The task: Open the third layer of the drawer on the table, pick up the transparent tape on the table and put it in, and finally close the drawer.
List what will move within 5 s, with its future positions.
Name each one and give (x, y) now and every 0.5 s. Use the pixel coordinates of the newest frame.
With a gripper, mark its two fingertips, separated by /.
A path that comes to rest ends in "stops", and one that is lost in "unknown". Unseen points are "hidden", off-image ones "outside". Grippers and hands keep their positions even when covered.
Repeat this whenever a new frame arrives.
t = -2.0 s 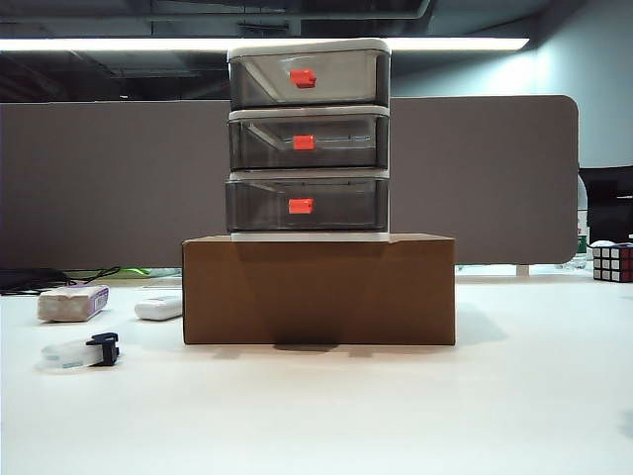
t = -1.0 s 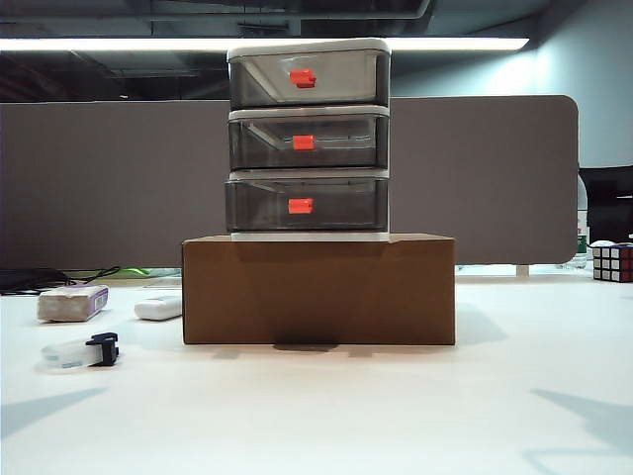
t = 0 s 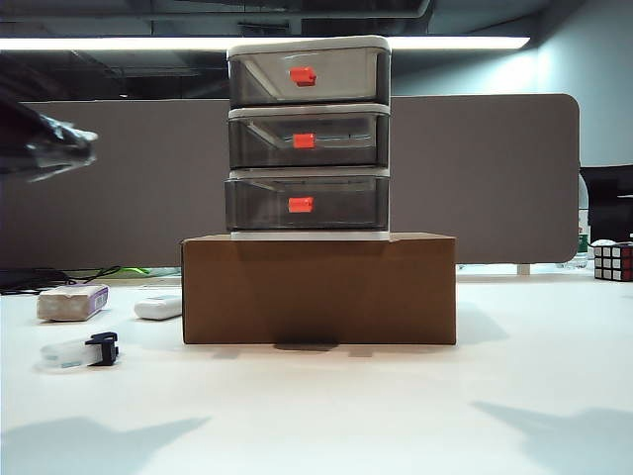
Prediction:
robot's left gripper: (67, 141)/(69, 138) (222, 146)/(231, 142) (300, 187)/(309, 184) (227, 197)/(272, 186) (267, 216)/(316, 211) (259, 214)/(307, 209) (270, 212)/(317, 205) (268, 216)/(313, 209) (292, 211)/(333, 205) (296, 207)/(319, 204) (304, 210)/(309, 209)
robot's right gripper: outside (597, 72)/(597, 72) (512, 100)/(512, 100) (435, 133)/(435, 133) (414, 135)/(414, 135) (408, 117)/(408, 117) (408, 117)/(408, 117) (408, 117)/(408, 117) (408, 117)/(408, 117) (408, 117)/(408, 117) (365, 106)/(365, 106)

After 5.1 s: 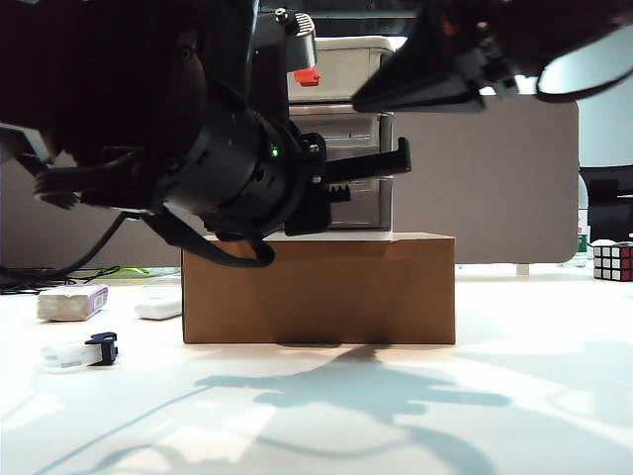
robot's left gripper: (304, 210)/(309, 210) (306, 212)/(312, 212) (308, 208)/(314, 208) (136, 40)/(160, 34) outside outside outside (7, 298)/(45, 295) (13, 312)/(34, 308) (31, 354)/(43, 346) (86, 357)/(92, 388)
robot's right gripper: (358, 104)/(358, 104) (341, 111)/(341, 111) (342, 113)/(342, 113) (343, 118)/(343, 118) (342, 131)/(342, 131) (342, 131)/(342, 131) (342, 131)/(342, 131) (342, 139)/(342, 139) (348, 161)/(348, 161) stops

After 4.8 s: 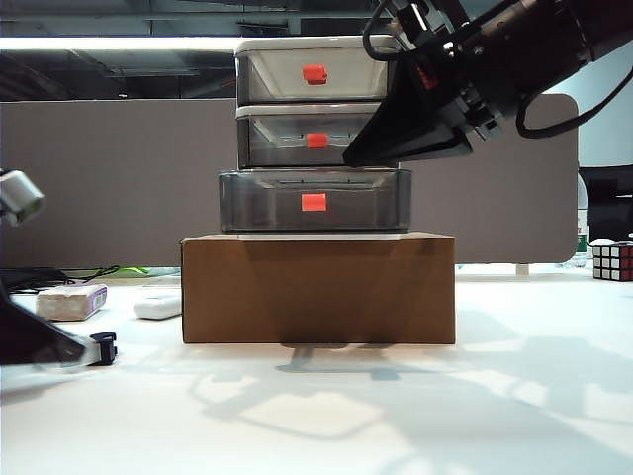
transparent tape with black dispenser: (80, 352) (80, 352) (83, 351) (80, 313) (135, 190) (225, 114) (265, 114) (278, 126) (289, 146) (303, 183) (307, 194)
robot's left gripper: (65, 356)/(70, 369) (87, 358)/(93, 389) (98, 372)/(101, 393) (91, 356)/(95, 371) (147, 179)/(157, 190) (241, 75)/(256, 84) (274, 113)/(291, 125) (287, 120)/(302, 133) (295, 131)/(310, 144) (295, 117)/(318, 137) (302, 114)/(309, 116)

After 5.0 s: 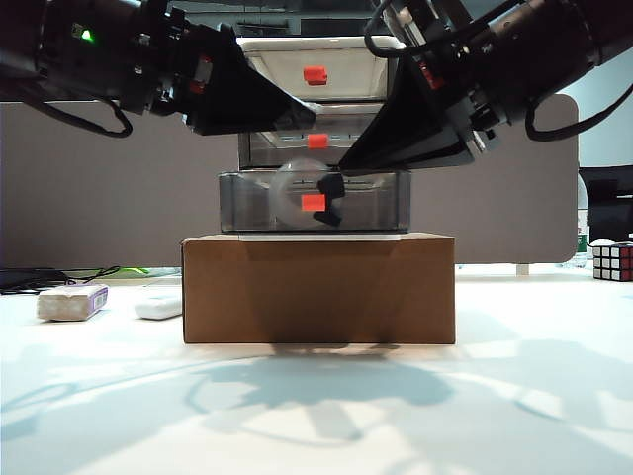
robot's left gripper: (303, 116)/(310, 118) (279, 149)/(281, 148) (284, 206)/(286, 207) (287, 172)/(289, 172) (172, 16)/(174, 15) (34, 75)/(37, 74) (16, 129)/(19, 128) outside outside outside outside
robot's right gripper: (344, 169)/(344, 169) (358, 70)/(358, 70) (361, 66)/(361, 66) (367, 79)/(367, 79) (439, 37)/(439, 37) (579, 27)/(579, 27) (623, 103)/(623, 103) outside outside outside outside

